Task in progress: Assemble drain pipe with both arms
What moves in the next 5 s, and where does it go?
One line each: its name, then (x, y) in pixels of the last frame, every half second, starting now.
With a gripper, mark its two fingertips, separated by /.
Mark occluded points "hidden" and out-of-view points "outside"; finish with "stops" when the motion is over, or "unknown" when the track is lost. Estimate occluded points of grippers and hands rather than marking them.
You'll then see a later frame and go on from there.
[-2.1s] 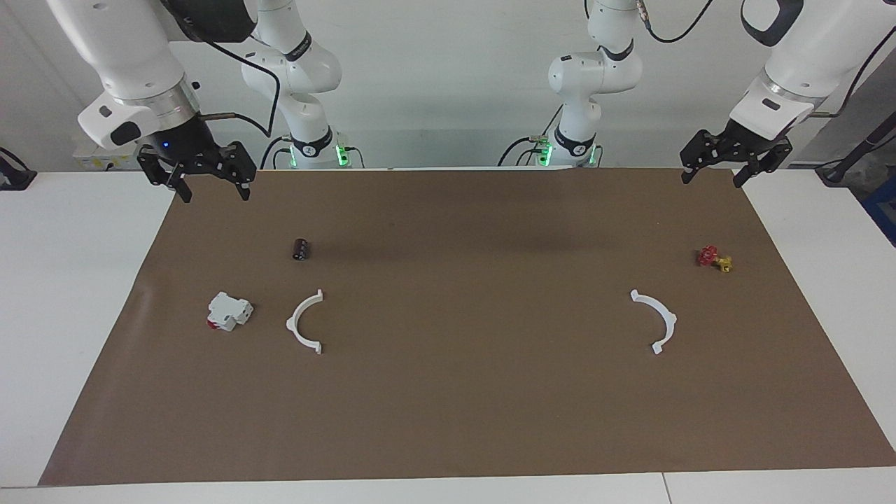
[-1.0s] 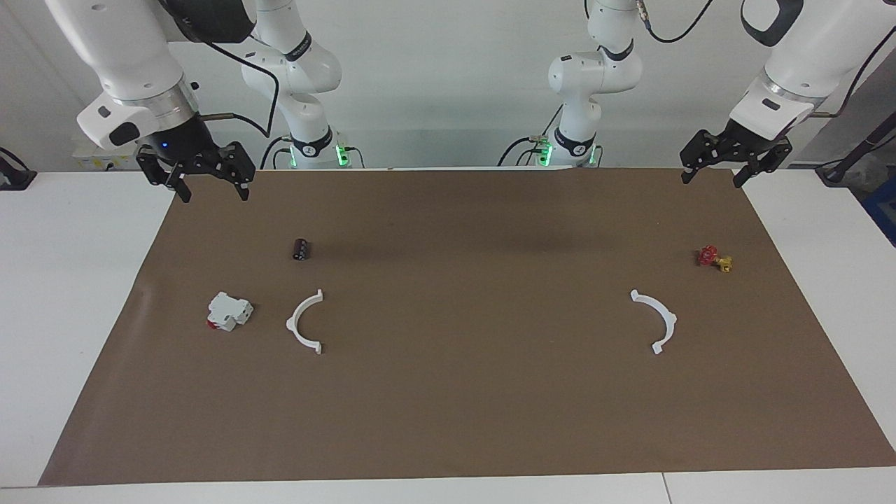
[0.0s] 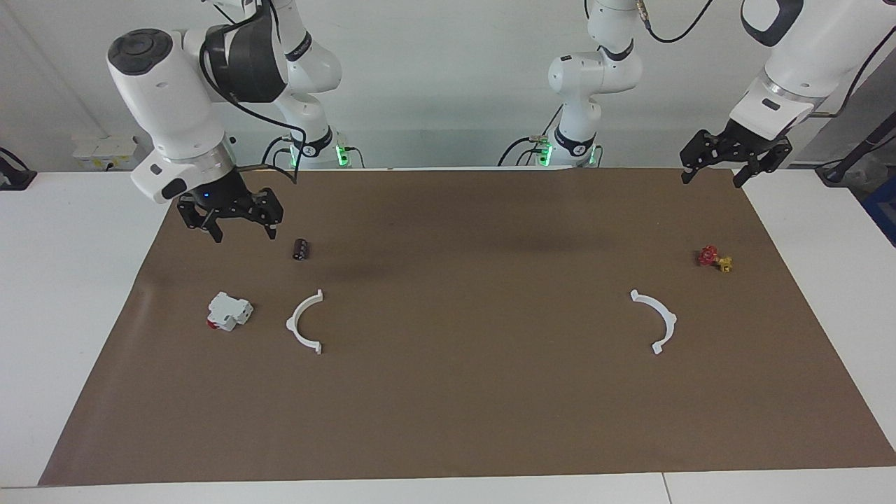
white half-ring pipe clamp: (302, 322) (302, 322) (302, 322) (302, 322) (302, 322) (302, 322) (302, 322) (304, 320) (319, 317) (360, 308) (414, 297)
robot's right gripper: (221, 237)/(270, 234) (244, 270)/(286, 270) (265, 299)/(301, 300) (278, 310)/(307, 312) (281, 312)/(310, 315) (285, 312)/(307, 316) (291, 314)/(302, 316) (295, 315)/(298, 315) (309, 310)/(312, 311) (357, 299)/(360, 300) (404, 288)/(407, 289)

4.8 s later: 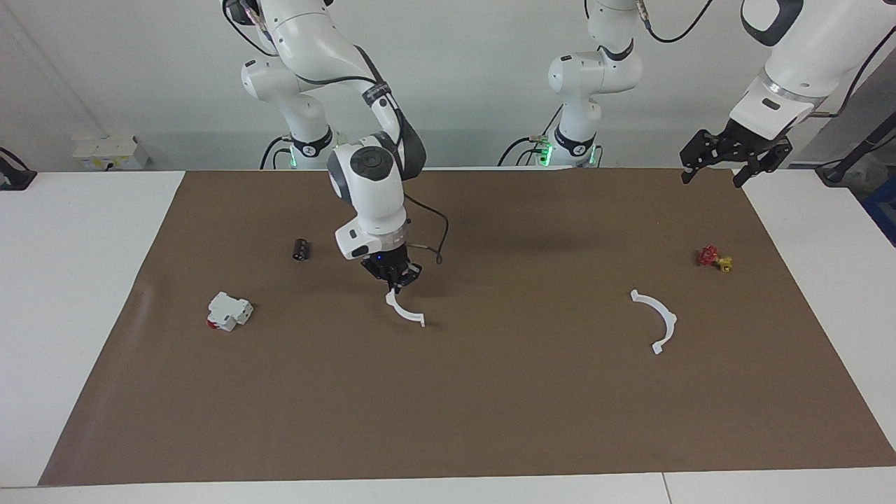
white half-ring pipe clamp: (402, 298) (439, 294) (458, 299) (473, 301) (475, 303) stops
white half-ring pipe clamp: (658, 319) (658, 319) (658, 319) (658, 319) (658, 319) (658, 319) (658, 319) (658, 319) (658, 319) (643, 316) (602, 312)
robot's left gripper: (689, 179)/(738, 181) (686, 179)/(735, 182) (690, 186)/(740, 189) (695, 213)/(745, 215) (687, 267)/(731, 268) (663, 300)/(700, 300) (652, 312)/(681, 309) (654, 318)/(679, 316) (661, 319)/(681, 316) (666, 320)/(675, 319) (612, 313)/(620, 311)
robot's right gripper: (393, 290)/(396, 291) (433, 287)/(436, 288) (450, 293)/(453, 293) (465, 292)/(468, 293) (466, 297)/(469, 298) (465, 300)/(468, 300) (466, 301)/(470, 302) (453, 294)/(481, 303) (427, 286)/(458, 298) (348, 258)/(385, 267) (271, 230)/(316, 235)

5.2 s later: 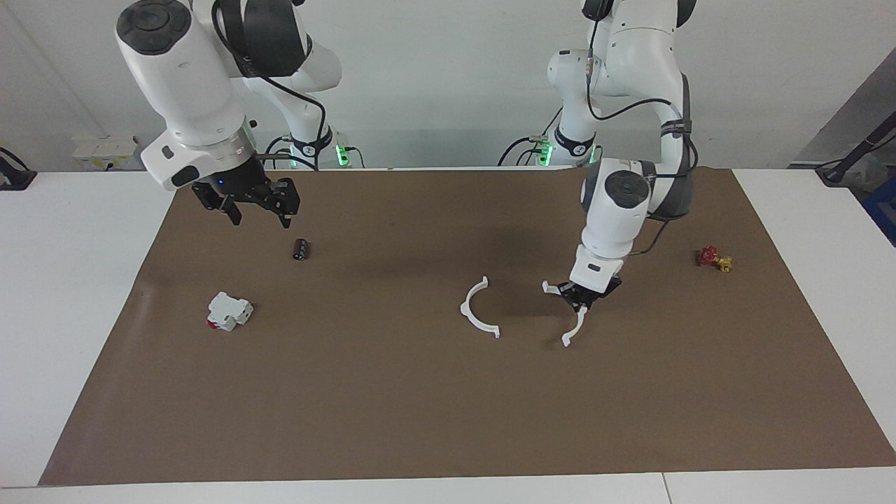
white half-ring pipe clamp: (568, 311) (536, 308) (511, 307) stops
robot's left gripper: (581, 310)/(588, 308) (542, 308)/(550, 306) (520, 307)/(528, 305) (519, 307)/(527, 305) (515, 305)/(523, 303) (514, 305)/(522, 303) (501, 305)/(532, 300) (549, 294)/(589, 286) (604, 270)/(646, 265) (663, 231)/(708, 230) (692, 178)/(742, 178)
robot's right gripper: (241, 221)/(287, 224) (212, 207)/(260, 207) (214, 191)/(259, 191) (212, 193)/(257, 193) (197, 199)/(245, 198) (190, 201)/(240, 200) (189, 201)/(241, 199) (189, 200)/(240, 199) (189, 202)/(241, 201) (200, 202)/(252, 199) (200, 201)/(252, 199)

